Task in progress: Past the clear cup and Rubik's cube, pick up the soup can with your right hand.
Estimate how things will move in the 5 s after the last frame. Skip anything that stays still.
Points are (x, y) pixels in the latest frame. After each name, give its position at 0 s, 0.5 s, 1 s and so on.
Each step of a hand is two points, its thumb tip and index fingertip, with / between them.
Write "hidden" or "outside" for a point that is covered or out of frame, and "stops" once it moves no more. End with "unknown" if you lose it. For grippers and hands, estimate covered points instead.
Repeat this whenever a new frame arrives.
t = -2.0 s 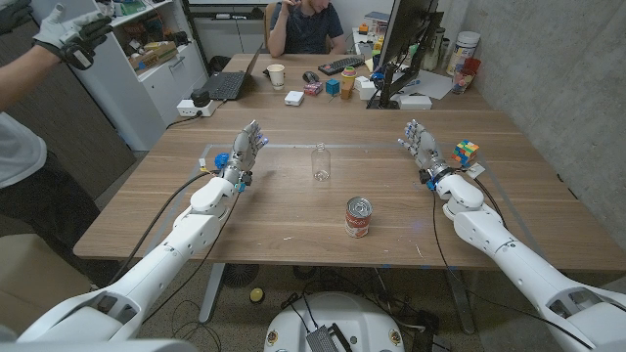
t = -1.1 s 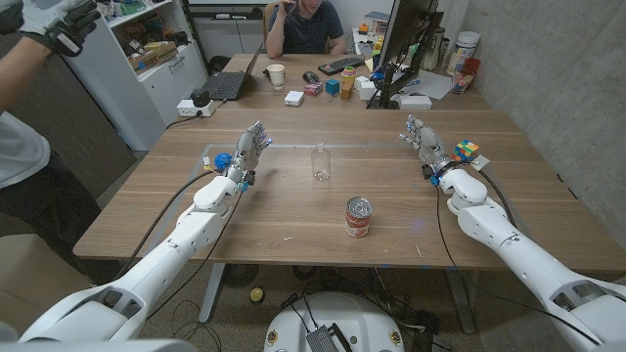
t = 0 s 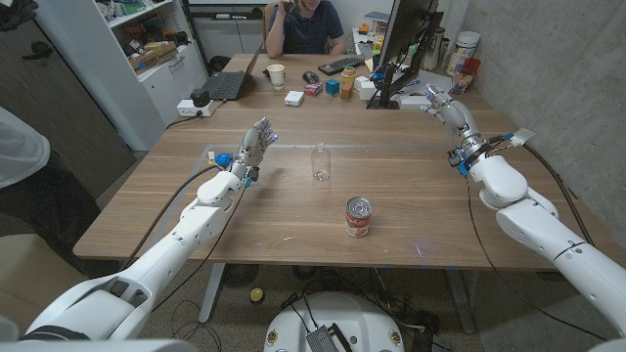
right robot hand: (422, 108)/(427, 86) (433, 95)/(438, 73) (443, 76)/(449, 62) (443, 80)/(454, 58) (429, 91)/(443, 62) (415, 103)/(432, 66) (392, 114)/(407, 73) (375, 130)/(387, 84) (366, 143)/(376, 97) (361, 154)/(370, 110) (359, 168)/(369, 124)

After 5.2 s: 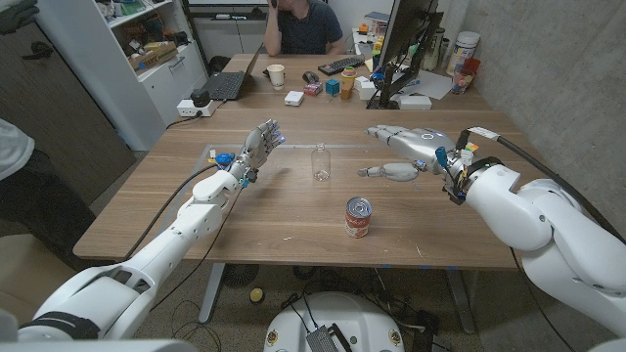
right robot hand: (358, 173)/(368, 130) (355, 182)/(362, 142) (353, 192)/(360, 154) (352, 200)/(356, 164) (351, 209)/(352, 174) (350, 217)/(348, 184) (347, 225)/(343, 192) (346, 233)/(339, 201) (352, 235)/(340, 211) (358, 234)/(345, 218) (359, 235)/(348, 217)

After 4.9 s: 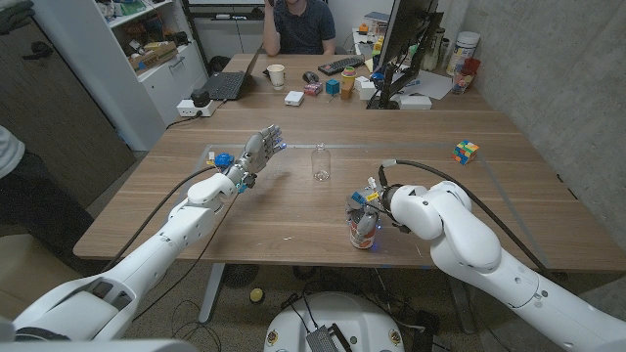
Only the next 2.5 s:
red and white soup can: (363, 228) (366, 218) (369, 208) (372, 197) (376, 186) (378, 180)
right robot hand: (359, 237)/(347, 219) (361, 227)/(349, 209) (364, 218)/(351, 198) (367, 208)/(355, 187) (370, 198)/(358, 175) (372, 193)/(360, 168)

